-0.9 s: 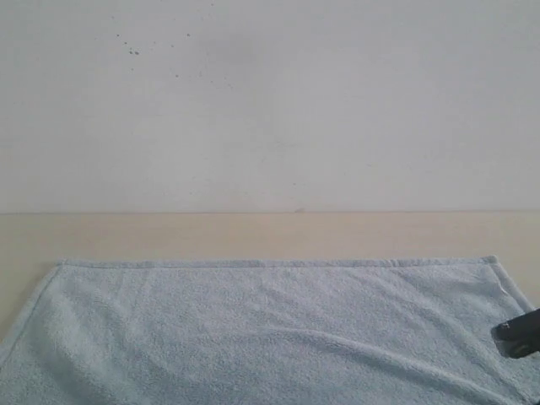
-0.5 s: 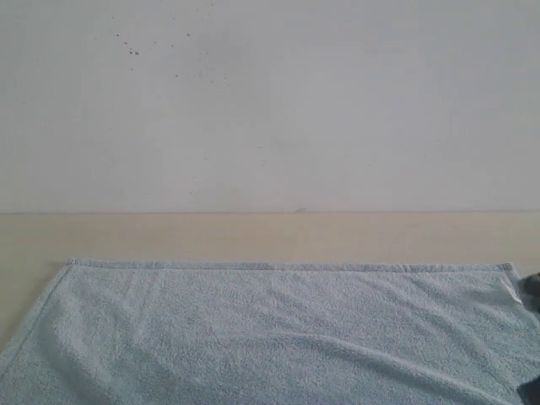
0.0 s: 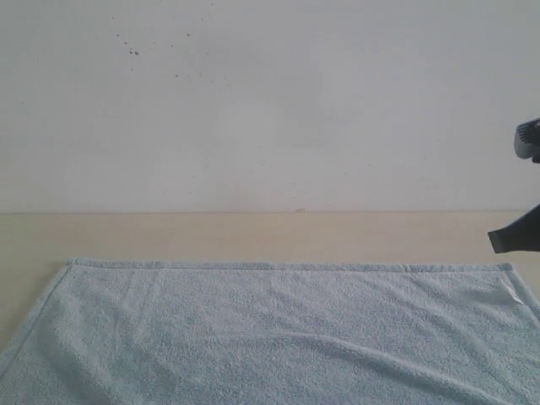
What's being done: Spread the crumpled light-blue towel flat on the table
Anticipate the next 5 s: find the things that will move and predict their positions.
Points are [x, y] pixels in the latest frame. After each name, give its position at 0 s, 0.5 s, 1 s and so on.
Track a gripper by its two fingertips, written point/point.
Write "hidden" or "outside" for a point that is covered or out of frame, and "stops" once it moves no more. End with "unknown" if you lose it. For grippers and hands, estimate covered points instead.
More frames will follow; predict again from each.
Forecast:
robot's left gripper: outside outside/[10, 399] outside outside outside outside outside outside outside outside outside
robot's right gripper: outside [524, 236]/[524, 236] [523, 236]/[523, 236] [522, 237]/[523, 237] [522, 237]/[522, 237] [522, 237]/[523, 237] [522, 238]/[522, 238] [531, 161]/[531, 161] outside outside outside

